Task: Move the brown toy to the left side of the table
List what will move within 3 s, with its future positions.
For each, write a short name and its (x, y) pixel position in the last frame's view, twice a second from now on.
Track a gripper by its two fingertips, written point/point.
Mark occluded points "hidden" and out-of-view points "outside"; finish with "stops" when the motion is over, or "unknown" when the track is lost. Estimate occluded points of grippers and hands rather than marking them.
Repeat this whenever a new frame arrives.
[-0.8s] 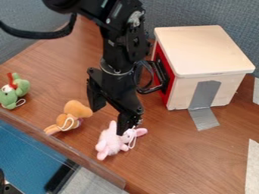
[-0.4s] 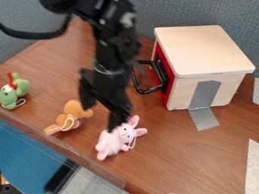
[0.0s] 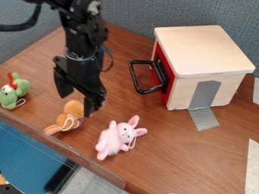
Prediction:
brown plush toy: (70, 117) (68, 117) (62, 108) (51, 80) (43, 55) (46, 59) (49, 63)
black robot gripper: (64, 96)/(87, 116) (60, 110)/(82, 127) (55, 104)/(74, 118) (45, 79)/(63, 90) (37, 56)/(55, 65) (37, 57)/(57, 65) (38, 60)/(60, 67)

